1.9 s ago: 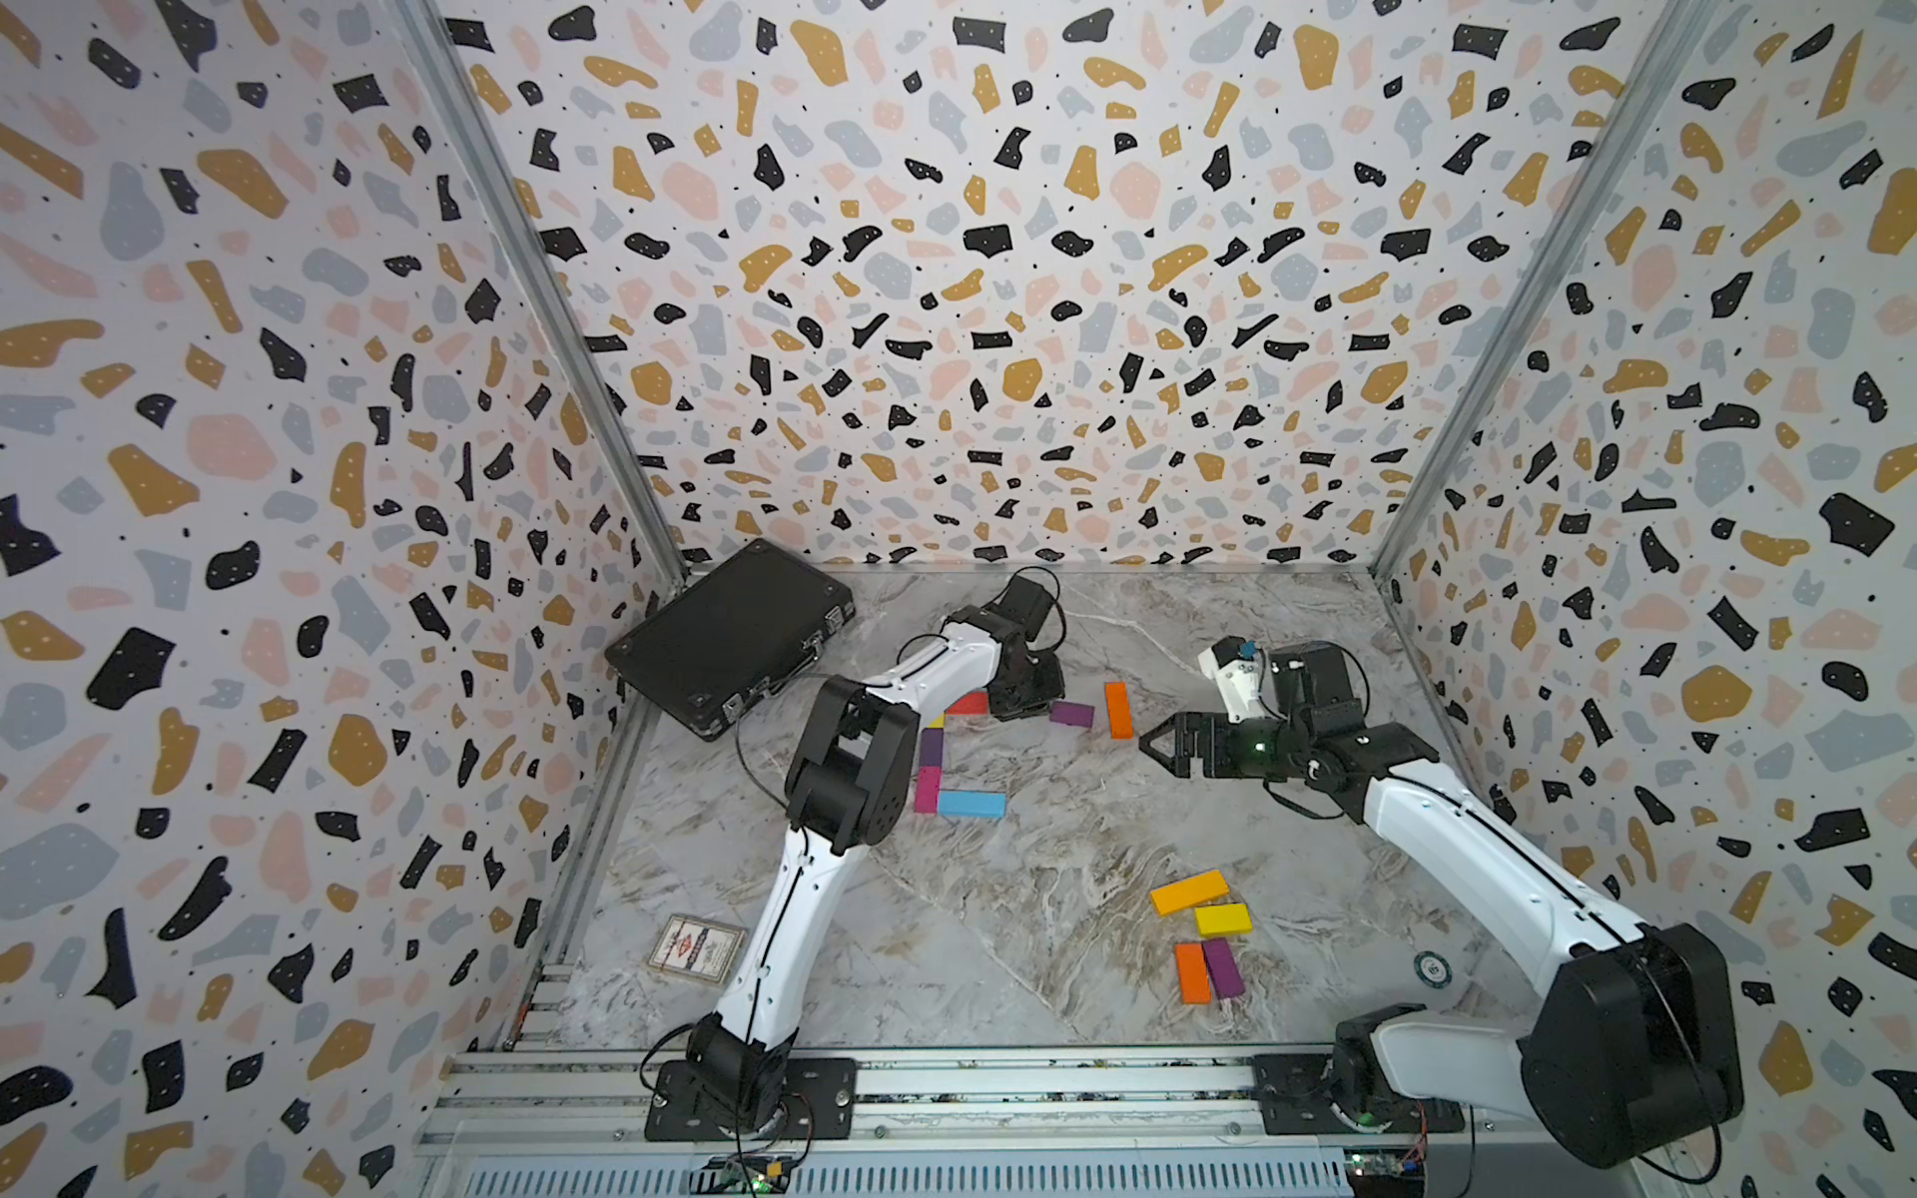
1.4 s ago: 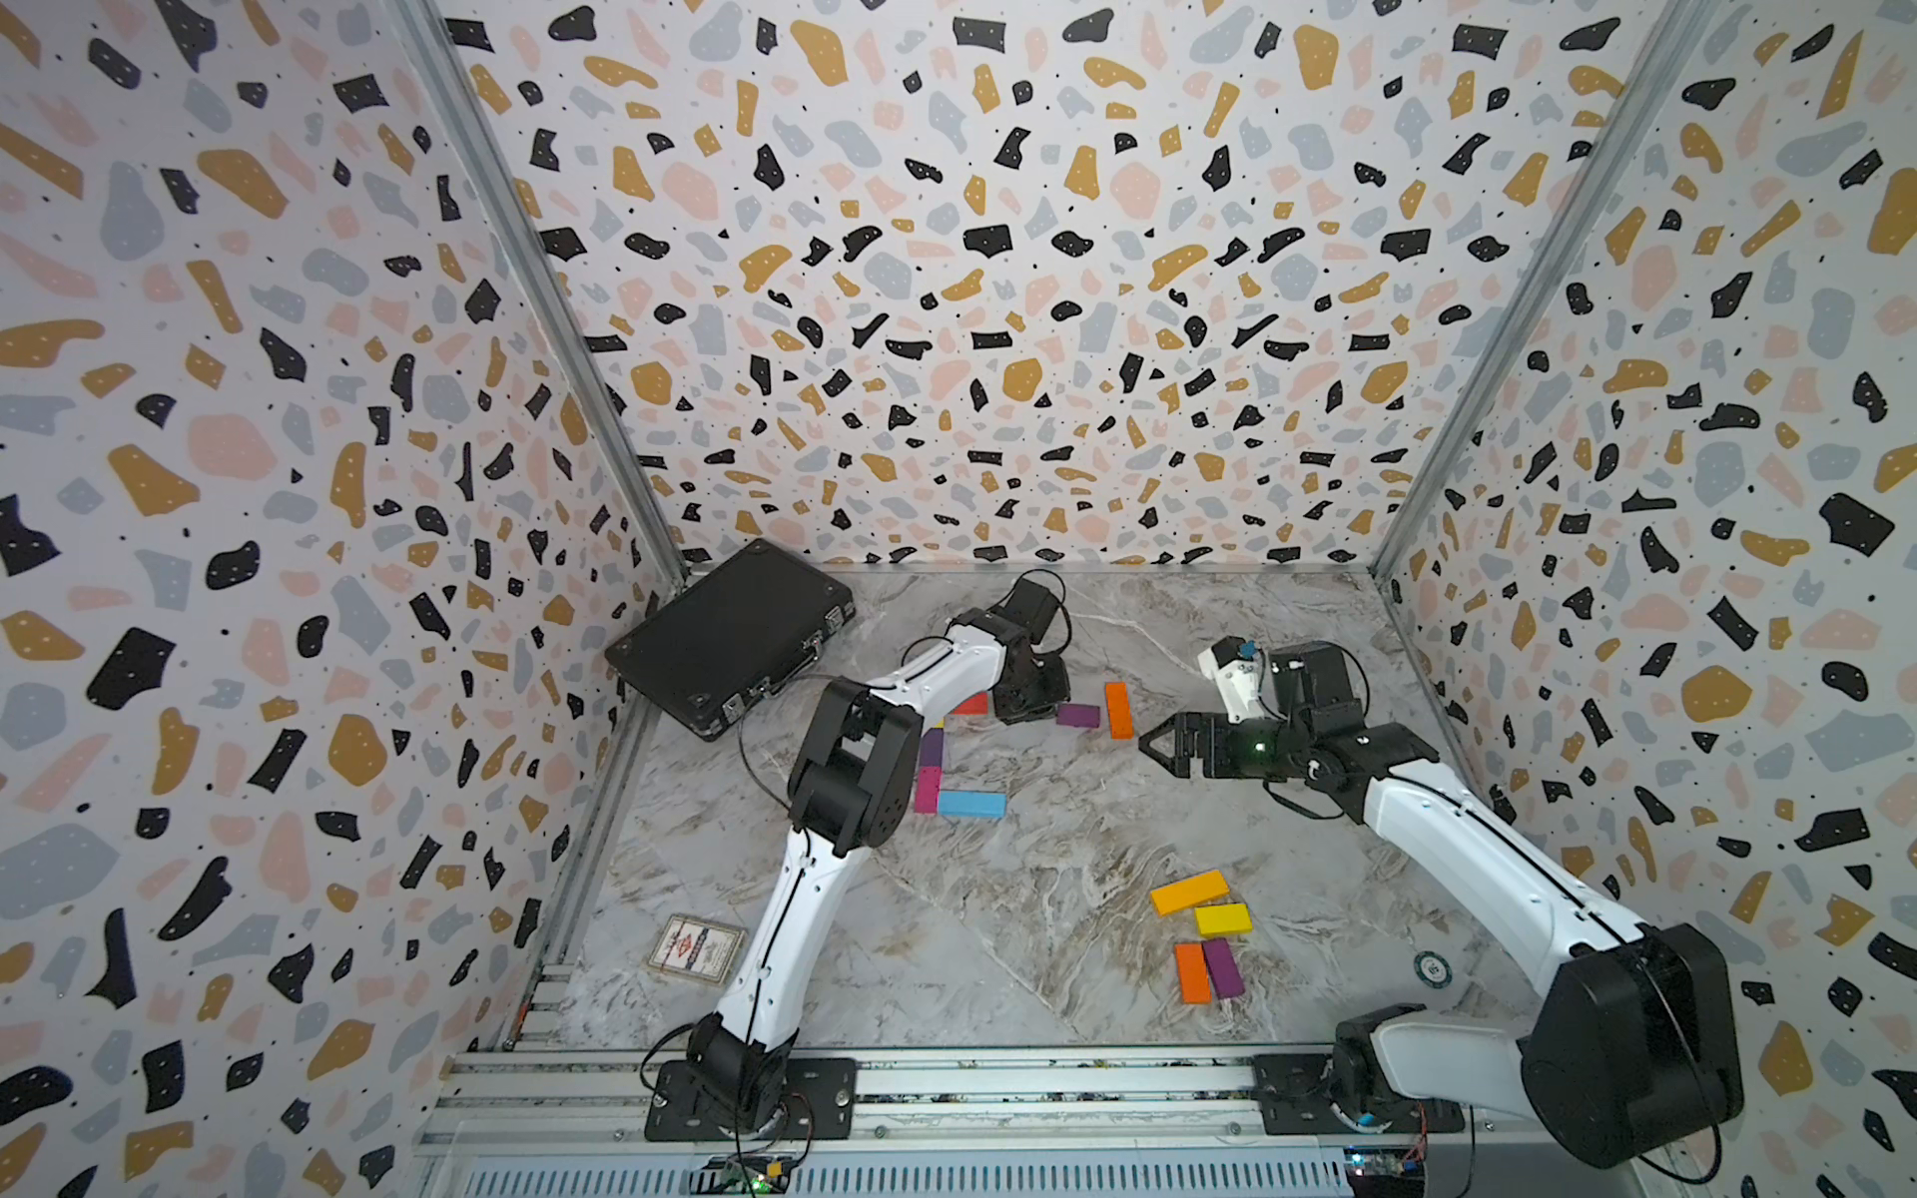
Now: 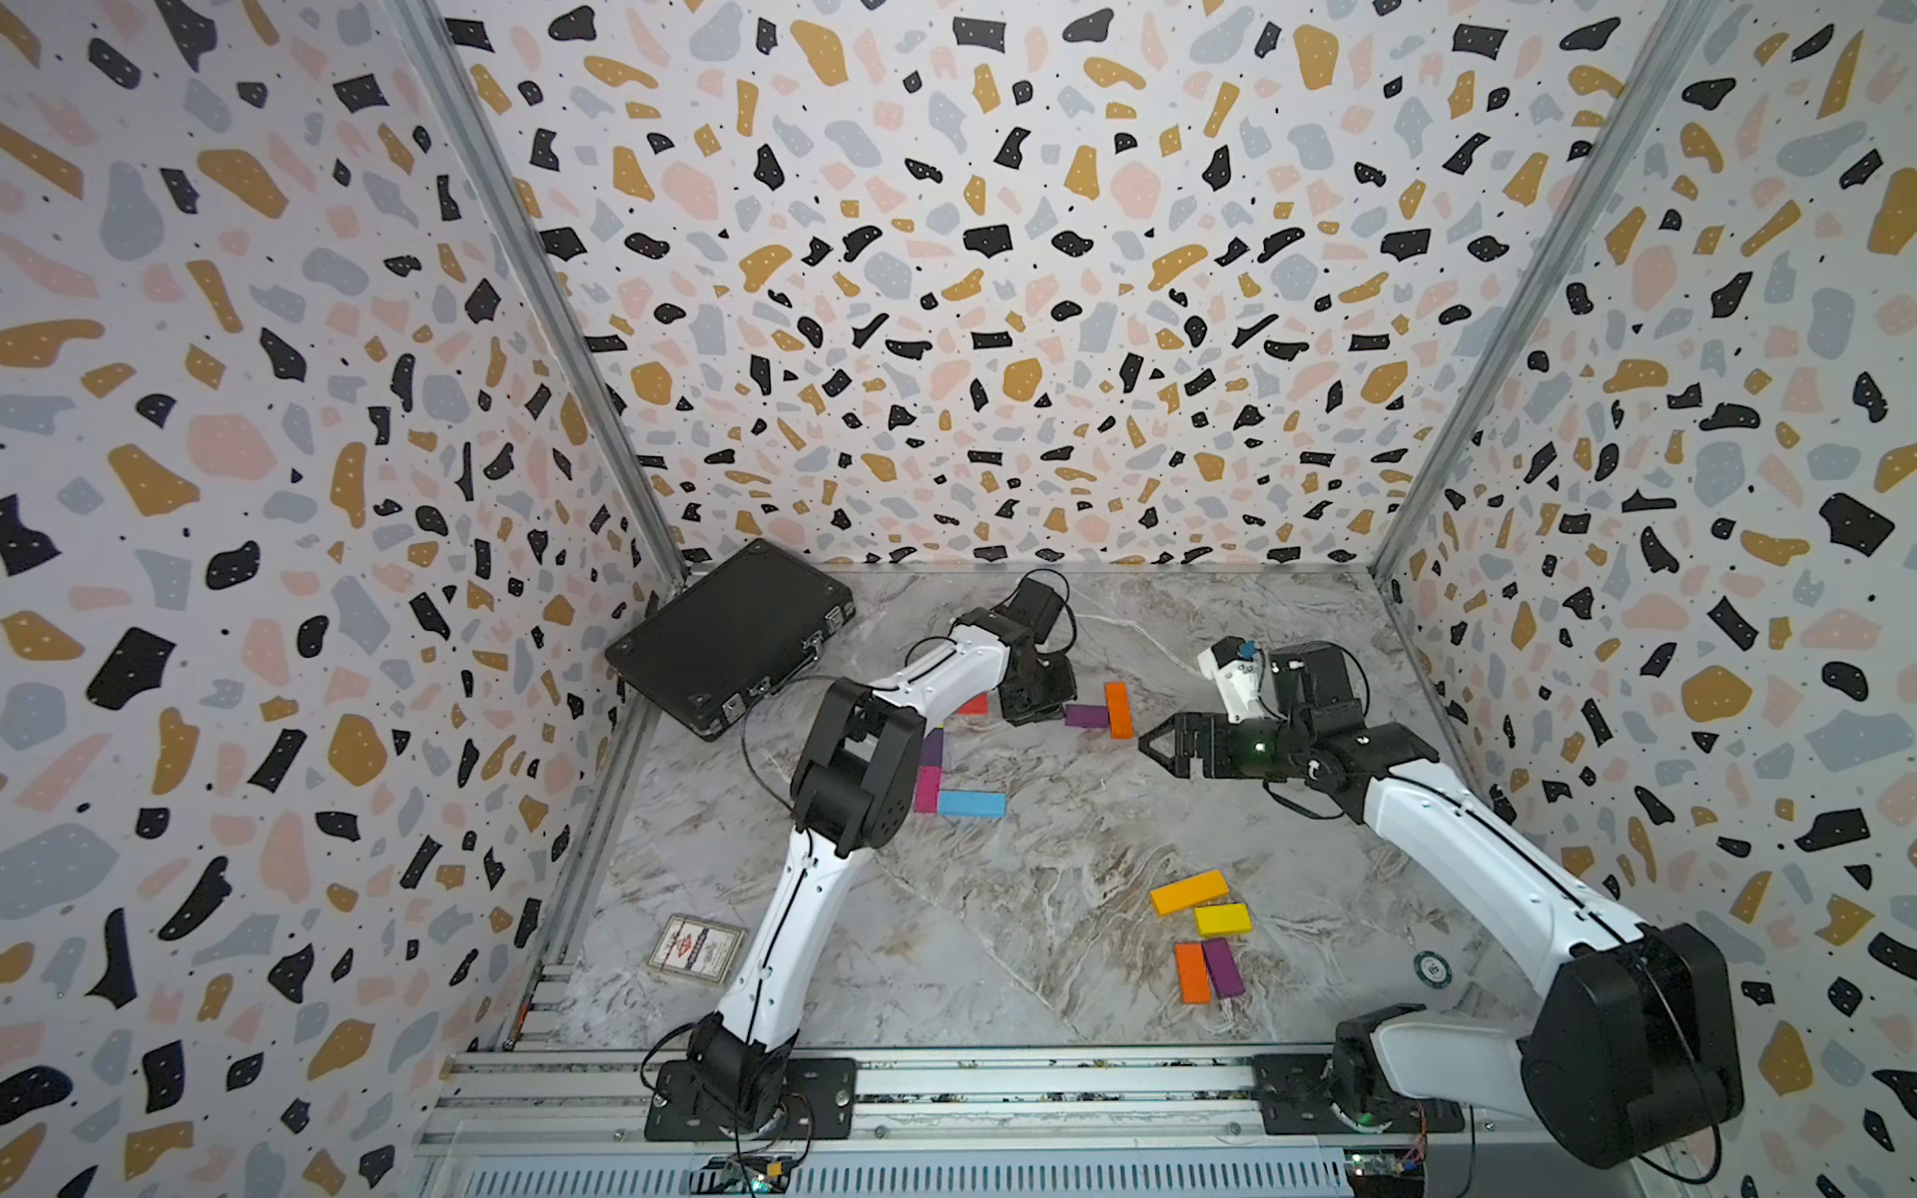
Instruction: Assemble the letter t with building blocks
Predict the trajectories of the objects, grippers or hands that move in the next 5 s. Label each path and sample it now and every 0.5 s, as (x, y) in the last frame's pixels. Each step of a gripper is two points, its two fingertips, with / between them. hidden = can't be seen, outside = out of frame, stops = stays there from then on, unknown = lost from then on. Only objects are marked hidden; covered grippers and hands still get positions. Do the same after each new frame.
yellow block: (1222, 919) (1222, 919) (1222, 919) (1222, 919) hidden hidden hidden hidden hidden hidden (1171, 740)
left gripper: (1069, 707)/(1060, 716) (1065, 700)/(1058, 709) (1061, 693)/(1055, 702) (1053, 790)/(1047, 799) (1047, 836)/(1041, 843) (1050, 839)/(1044, 845) (1053, 835)/(1047, 841) (1066, 801)/(1060, 809) (1076, 758)/(1070, 767) (1070, 740)/(1064, 748) (1066, 740)/(1060, 746)
right gripper: (1135, 737)/(1141, 746) (1145, 746)/(1151, 758) (1154, 756)/(1160, 770) (1168, 832)/(1179, 859) (1190, 896)/(1200, 933) (1193, 903)/(1199, 942) (1198, 905)/(1204, 938) (1192, 848)/(1198, 875) (1170, 767)/(1176, 790) (1149, 734)/(1155, 755) (1145, 731)/(1151, 752)

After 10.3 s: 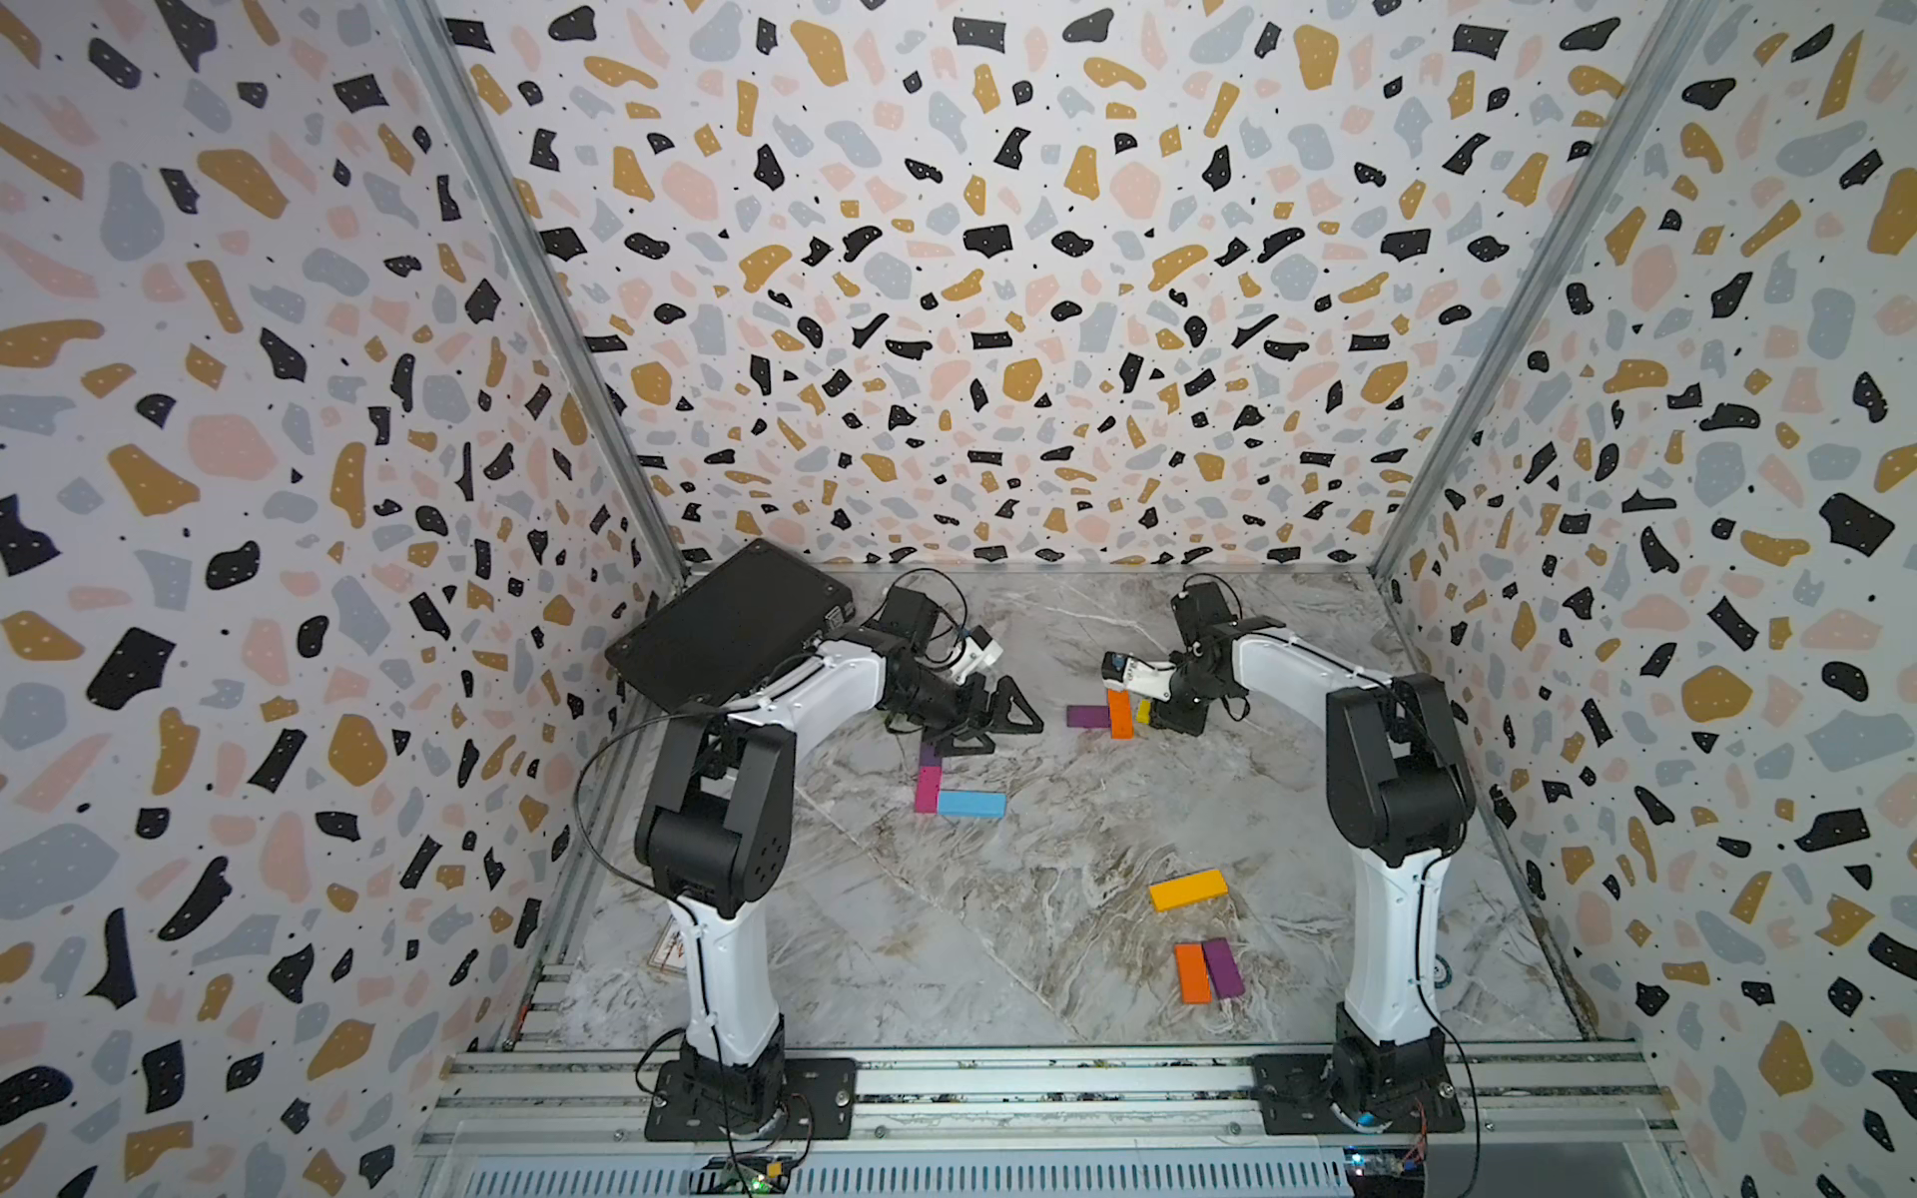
right gripper: (1165, 710)/(1150, 728) (1165, 710)/(1150, 728) (1165, 710)/(1150, 728) (1167, 709)/(1150, 728) (1174, 700)/(1153, 720) (1181, 675)/(1163, 692) (1172, 696)/(1154, 707) (1159, 706)/(1141, 715) (1162, 716)/(1153, 726) (1168, 728)/(1171, 740) (1159, 742)/(1162, 756)

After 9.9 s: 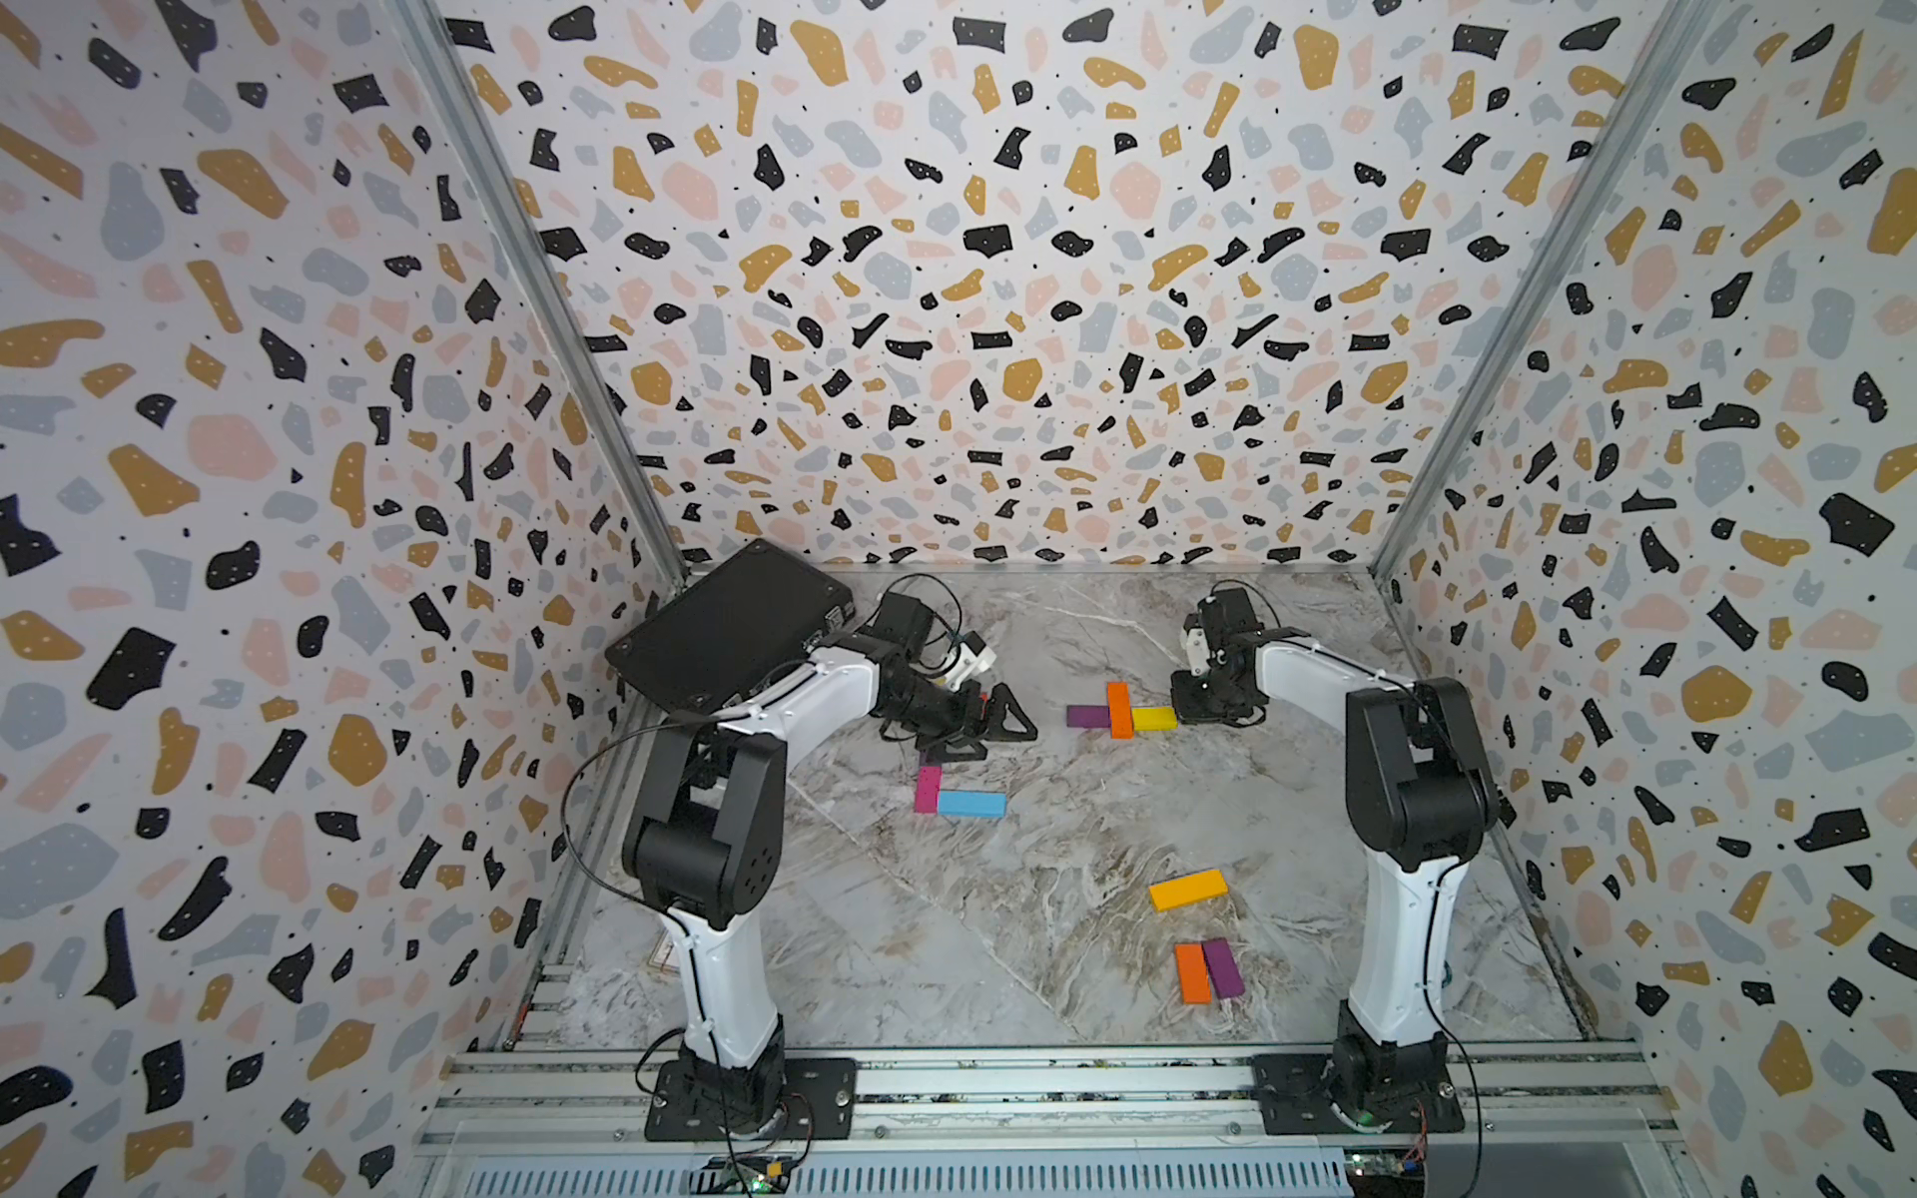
left gripper: (1039, 734)/(1033, 740) (1039, 734)/(1033, 740) (1039, 734)/(1033, 740) (1065, 784)/(1058, 792) (1109, 867)/(1100, 878) (1093, 898)/(1081, 910) (1063, 898)/(1051, 910) (1057, 893)/(1045, 904) (1055, 890)/(1044, 901) (1046, 858)/(1037, 870) (1024, 758)/(1015, 767)
right gripper: (1174, 710)/(1177, 722) (1174, 710)/(1178, 722) (1174, 710)/(1180, 722) (1181, 752)/(1188, 767) (1193, 822)/(1201, 842) (1180, 901)/(1189, 925) (1207, 958)/(1237, 973) (1207, 971)/(1241, 978) (1207, 967)/(1237, 970) (1193, 921)/(1223, 924) (1138, 806)/(1165, 812)

